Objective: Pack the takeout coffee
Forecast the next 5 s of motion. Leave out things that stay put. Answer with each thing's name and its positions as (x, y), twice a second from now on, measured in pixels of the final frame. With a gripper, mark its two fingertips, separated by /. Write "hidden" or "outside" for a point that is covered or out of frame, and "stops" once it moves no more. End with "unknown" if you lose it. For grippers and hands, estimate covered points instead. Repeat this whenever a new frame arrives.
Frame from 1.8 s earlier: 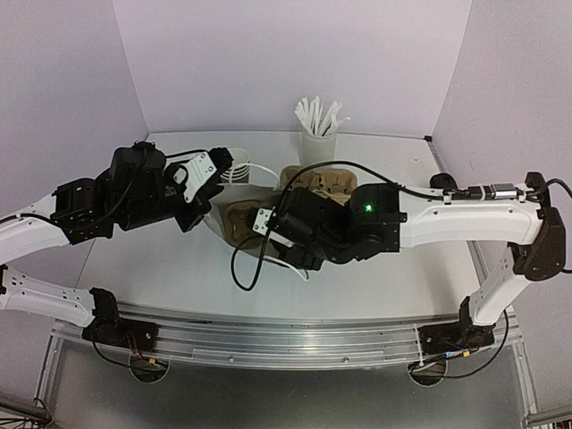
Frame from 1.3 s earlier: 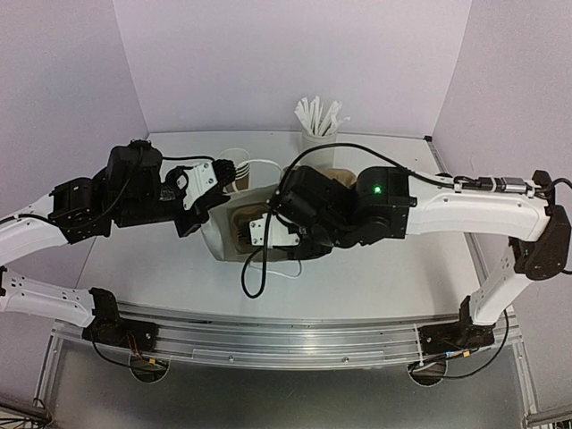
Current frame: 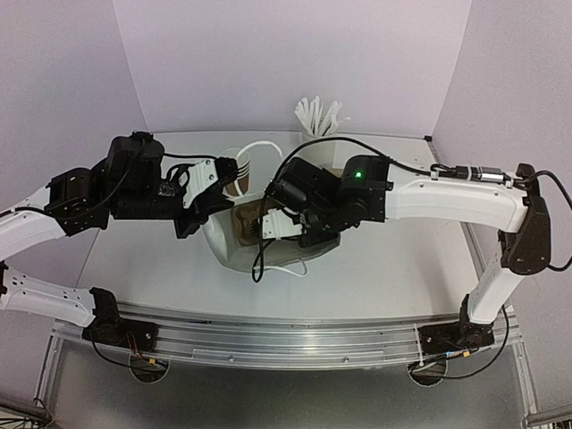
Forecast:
light blue paper bag: (270, 228) (262, 232) (259, 232) (257, 230) (259, 230) (258, 229) (256, 227) (256, 228) (257, 220) stops
brown pulp cup carrier: (268, 221) (261, 228) (258, 230) (256, 228) (256, 227) (256, 226) (255, 225) (253, 235) stops
left gripper: (234, 203)/(232, 206) (231, 204)/(230, 207) (231, 204)/(230, 207) (231, 202)/(230, 205) (231, 201)/(230, 205) (231, 200)/(230, 203) (231, 198)/(230, 201) (233, 200)/(231, 204) (235, 193)/(233, 197) (236, 188)/(234, 191) (235, 187)/(233, 191)
right gripper: (270, 224)/(307, 221) (264, 230)/(301, 224) (261, 232)/(298, 226) (259, 230)/(296, 225) (260, 230)/(297, 225) (259, 229)/(297, 224) (258, 229)/(295, 223) (257, 235)/(294, 228) stops

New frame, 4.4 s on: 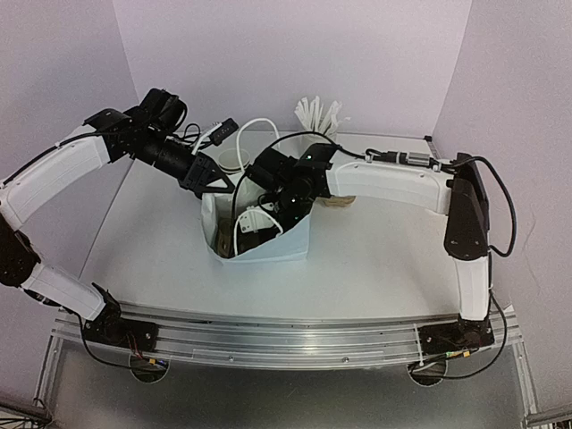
right gripper: (257, 233)/(295, 227) (256, 234)/(298, 227) (253, 233)/(299, 227) (255, 223)/(303, 219) (256, 213)/(304, 212) (251, 164)/(294, 178) (317, 101)/(349, 125) (429, 128)/(464, 142) (436, 166)/(465, 178) (432, 173)/(460, 184) (432, 174)/(458, 185)

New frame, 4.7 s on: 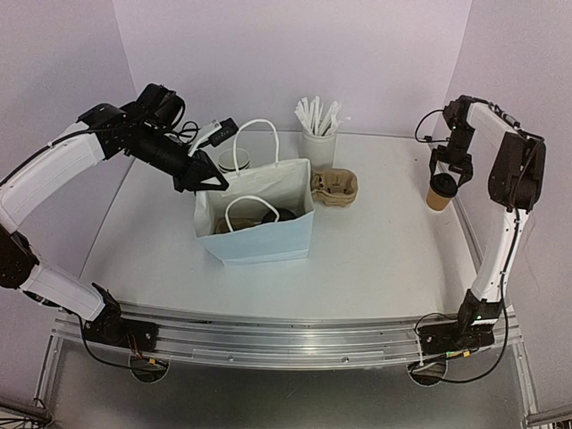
coffee cup with black lid: (441, 192) (441, 189) (442, 187) (410, 150) (326, 114) (268, 153) (253, 188) (246, 211) (244, 221) hidden hidden
right gripper: (431, 175)/(458, 186) (432, 174)/(458, 184) (434, 173)/(459, 182) (404, 135)/(426, 152) (324, 96)/(341, 126) (261, 135)/(286, 164) (236, 175)/(276, 191) (225, 206)/(270, 210) (222, 222)/(266, 223) (222, 225)/(265, 229) (223, 225)/(262, 235)

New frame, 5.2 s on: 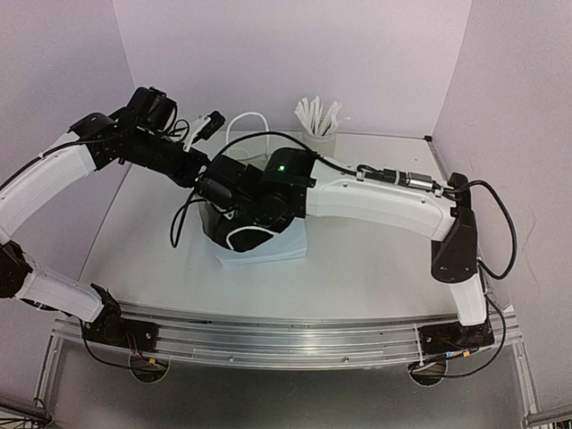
light blue paper bag: (254, 213) (253, 211) (252, 210) (251, 213) (248, 216) (247, 219) (247, 219) (248, 220) (251, 223) (260, 230) (265, 235)
left gripper: (218, 176)/(216, 180) (217, 175)/(215, 179) (216, 174)/(214, 178) (218, 174)/(216, 178) (222, 173)/(220, 178) (223, 174)/(222, 179) (225, 174)/(223, 179) (227, 174)/(225, 179) (228, 175)/(226, 180) (229, 184)/(227, 187) (230, 189)/(228, 192)
right gripper: (222, 226)/(259, 239) (221, 225)/(258, 238) (221, 224)/(257, 238) (220, 226)/(257, 240) (219, 229)/(256, 243) (219, 231)/(256, 245) (218, 231)/(257, 247) (216, 231)/(255, 252) (218, 231)/(255, 255) (216, 201)/(246, 231) (221, 169)/(243, 202)

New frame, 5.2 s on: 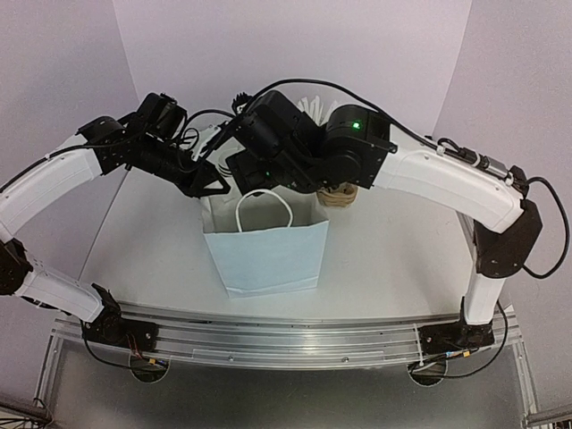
left gripper: (231, 189)/(229, 192) (235, 187)/(233, 191) (237, 185)/(235, 189) (240, 181)/(237, 187) (239, 174)/(235, 180) (237, 165)/(233, 170) (236, 164)/(231, 170) (234, 164)/(230, 170) (231, 165)/(227, 170) (226, 164)/(222, 170) (223, 163)/(220, 169)
right gripper: (226, 161)/(246, 194) (271, 93)/(289, 117) (327, 83)/(336, 96) (306, 105)/(315, 117) (307, 105)/(314, 117) (310, 111)/(315, 122) (310, 116)/(314, 125) (310, 106)/(315, 116) (302, 105)/(313, 117) (293, 126)/(310, 137) (295, 125)/(310, 136)

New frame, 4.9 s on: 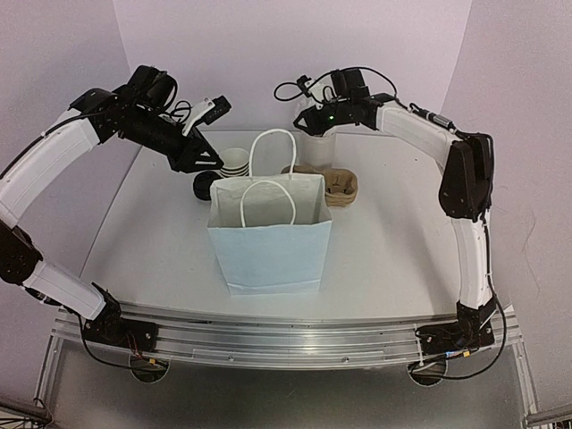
white paper-wrapped straw: (317, 128) (313, 131) (312, 129) (313, 123) (319, 78) (304, 47) (257, 131) (236, 199) (240, 219) (244, 225) (244, 225)
left gripper: (223, 164)/(220, 169) (223, 163)/(220, 168) (221, 162)/(219, 167) (220, 161)/(217, 166) (217, 159)/(214, 164) (208, 158)/(205, 163) (192, 168)/(191, 173) stops
right gripper: (293, 123)/(310, 135) (299, 129)/(311, 140) (304, 121)/(312, 129) (309, 105)/(313, 110) (323, 53)/(325, 56) (329, 10)/(331, 14) (264, 93)/(265, 98) (231, 160)/(234, 165) (262, 98)/(268, 106) (296, 79)/(304, 88) (312, 103)/(319, 113)

